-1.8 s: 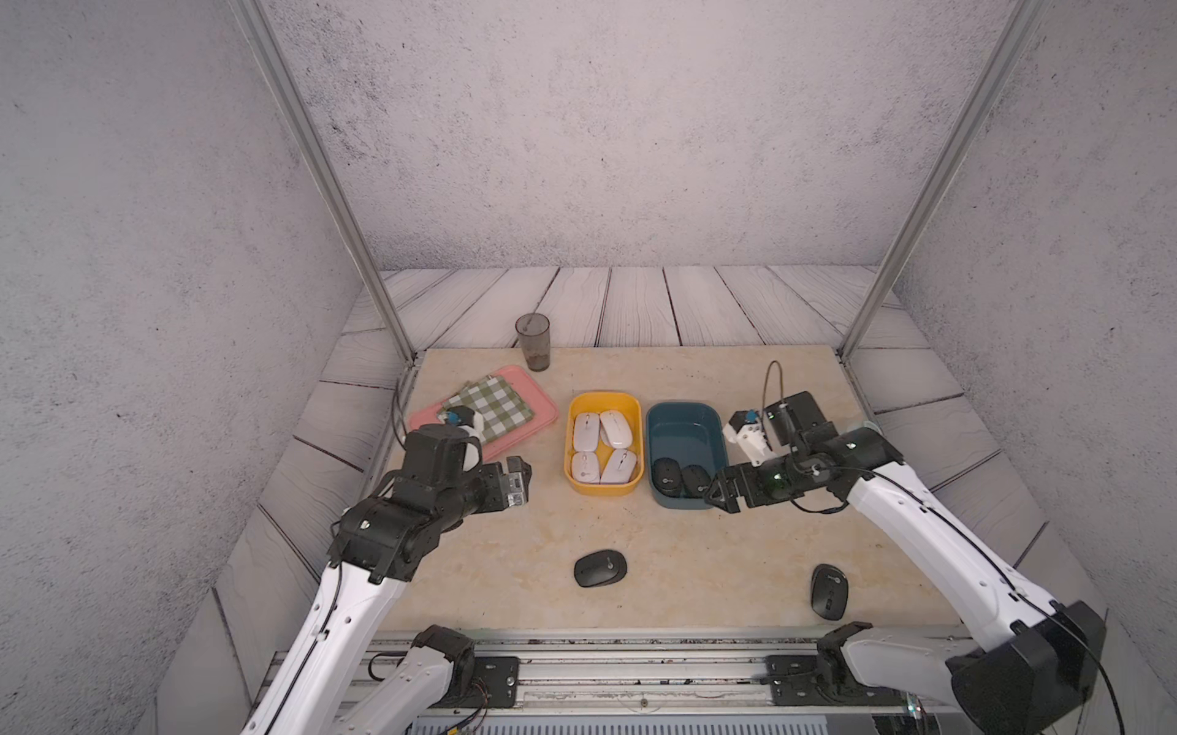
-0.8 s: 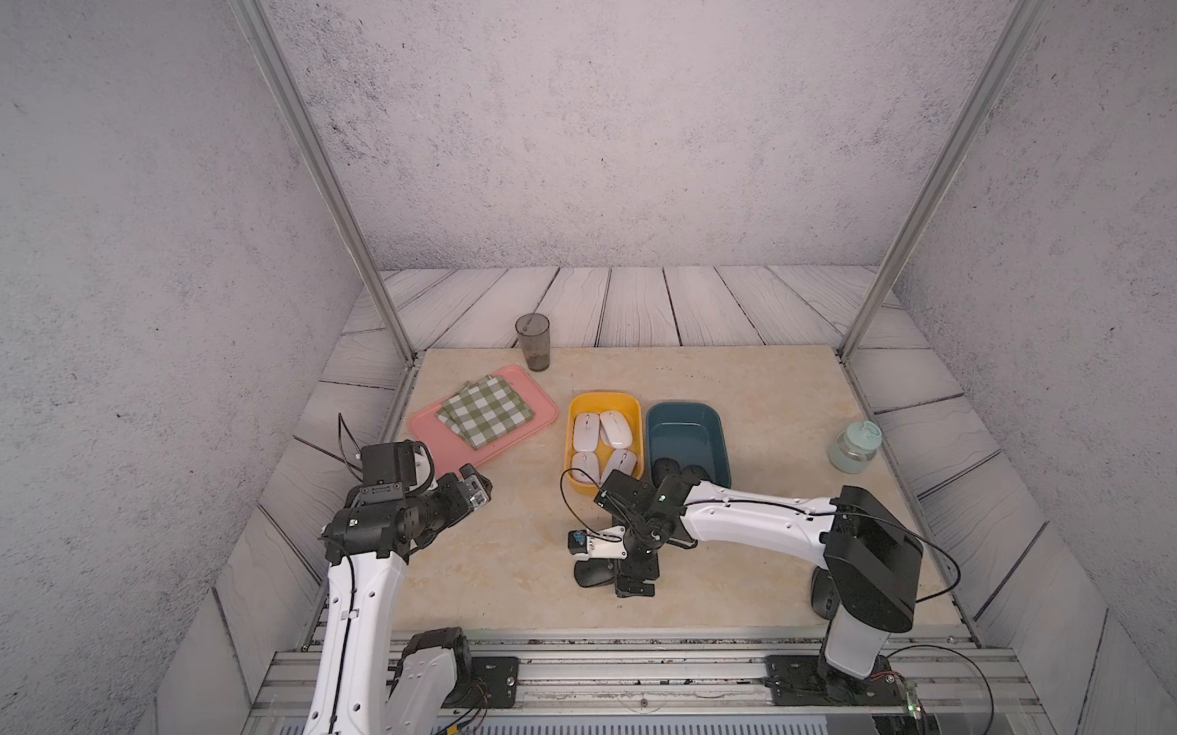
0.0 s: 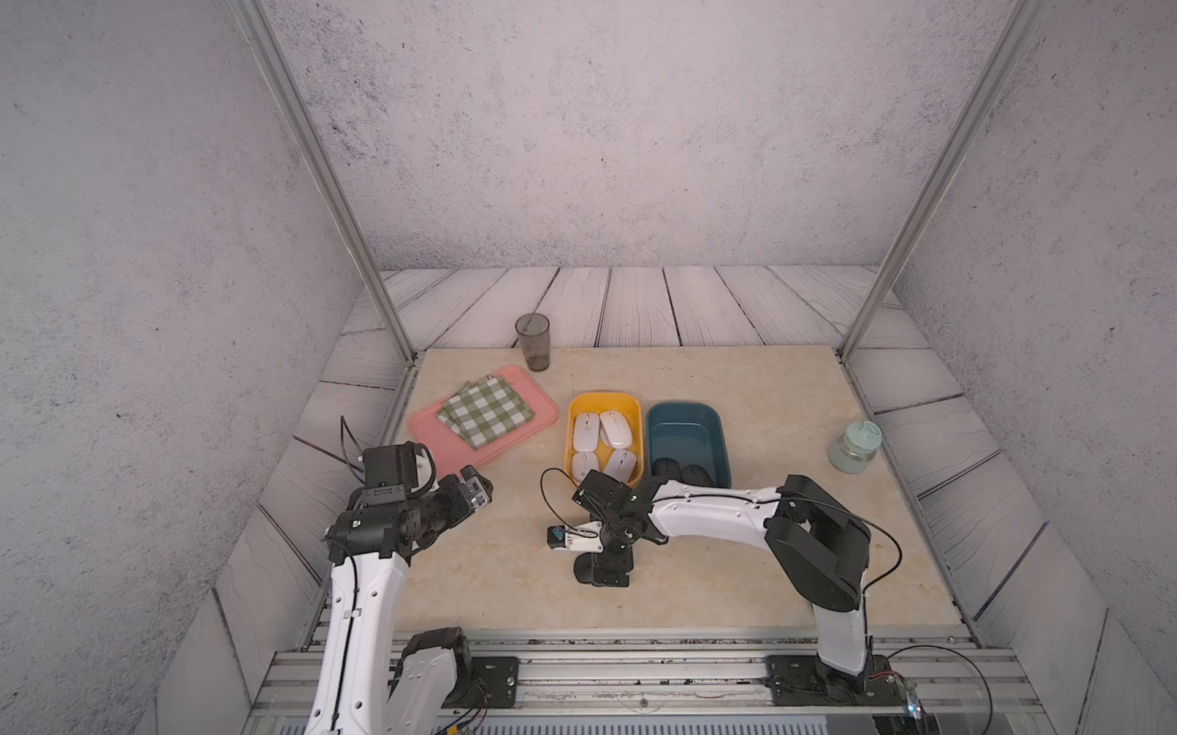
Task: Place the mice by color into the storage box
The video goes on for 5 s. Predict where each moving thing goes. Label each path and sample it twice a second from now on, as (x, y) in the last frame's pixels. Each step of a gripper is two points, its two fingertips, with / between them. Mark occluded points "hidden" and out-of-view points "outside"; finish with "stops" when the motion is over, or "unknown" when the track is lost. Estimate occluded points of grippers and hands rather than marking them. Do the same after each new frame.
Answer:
black mouse: (600, 568) (600, 568) (605, 566) (644, 498) (676, 440) (680, 426) (673, 431) (666, 435) stops
robot's left gripper: (449, 516)/(490, 485) (451, 516)/(492, 486) (452, 516)/(493, 486) (457, 514)/(496, 485) (461, 513)/(500, 485) (474, 512)/(514, 488) (483, 511)/(522, 490) (496, 515)/(535, 496) (539, 509)/(582, 506) (569, 508)/(613, 513) (569, 514)/(612, 519)
robot's right gripper: (596, 586)/(594, 536) (586, 578)/(588, 541) (590, 574)/(596, 543) (594, 536)/(609, 508) (668, 427)/(696, 423) (666, 412)/(691, 420) (655, 423)/(681, 435) (650, 422)/(681, 437) (723, 410)/(766, 426) (820, 508)/(860, 546) (795, 541)/(831, 584)

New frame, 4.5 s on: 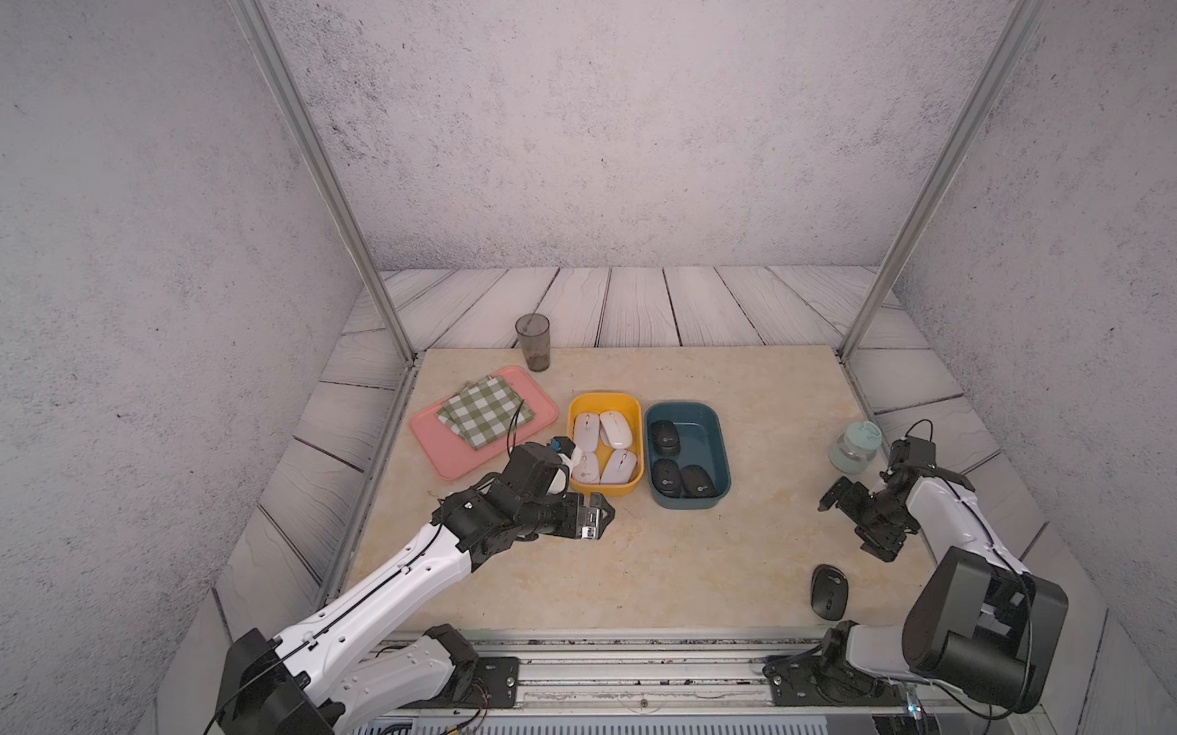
black mouse: (829, 592) (813, 598) (791, 599) (774, 599) (774, 599) (774, 599) (774, 599) (774, 599) (774, 600) (769, 597) (741, 535)
robot's left gripper: (569, 508)/(613, 513) (569, 514)/(612, 519) (571, 513)/(613, 518) (577, 515)/(619, 522) (691, 510)/(708, 568) (765, 547)/(737, 594) (797, 575)/(758, 613) (797, 580)/(761, 617) (791, 584)/(758, 619) (785, 586)/(766, 615) (752, 528)/(755, 565)
robot's right gripper: (820, 508)/(860, 546) (795, 541)/(831, 584) (764, 539)/(799, 581) (744, 500)/(776, 539) (831, 438)/(867, 475) (820, 453)/(851, 490) (820, 444)/(848, 481) (824, 436)/(850, 473) (820, 436)/(844, 473) (821, 435)/(844, 472) (835, 406)/(856, 444)

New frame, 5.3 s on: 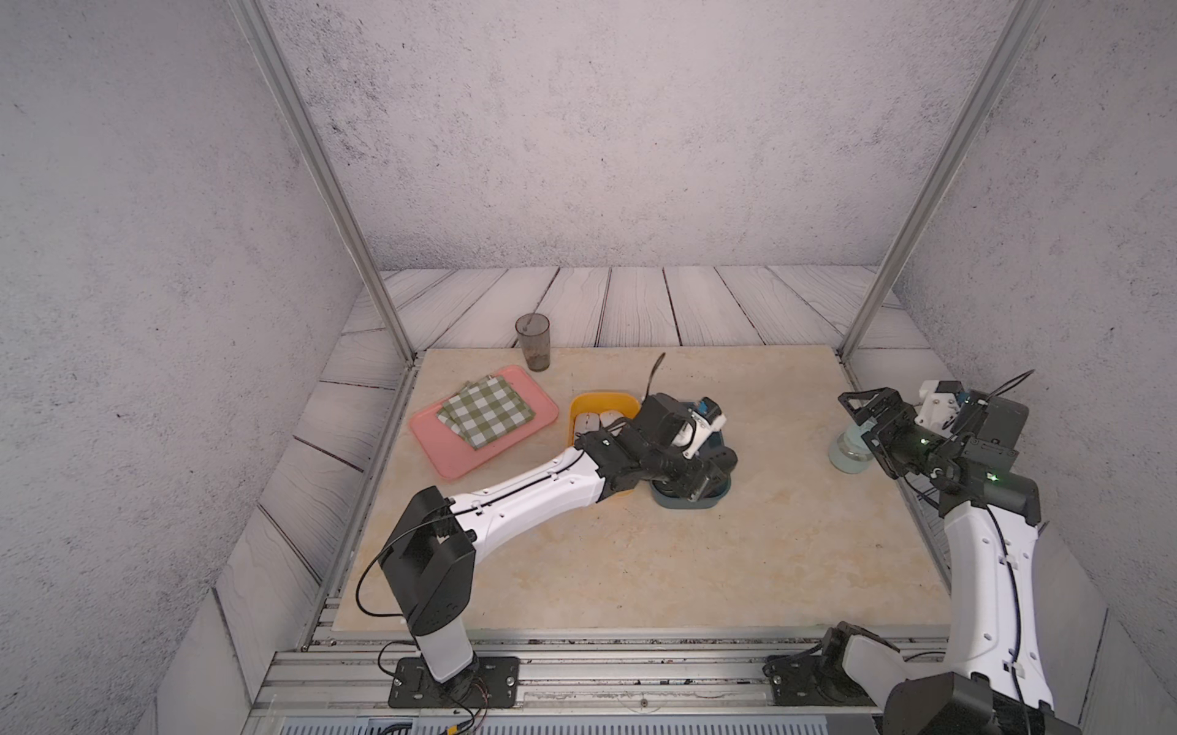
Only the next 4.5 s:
black mouse: (713, 463) (675, 430) (686, 435) stops
robot's left gripper: (698, 458)/(723, 478) (663, 428)/(693, 425) (673, 438)/(701, 435) (685, 439)/(713, 436) (679, 441)/(721, 437) (683, 422)/(727, 415) (587, 396)/(636, 392) (449, 460)/(500, 449) (422, 464)/(469, 453) (460, 458)/(502, 458)
robot's right gripper: (843, 396)/(863, 434) (811, 429)/(834, 466) (758, 485)/(792, 513) (755, 495)/(789, 521) (745, 493)/(780, 513) (742, 490)/(779, 507) (736, 484)/(776, 497) (725, 497)/(769, 498) (759, 464)/(808, 461) (773, 452)/(820, 456)

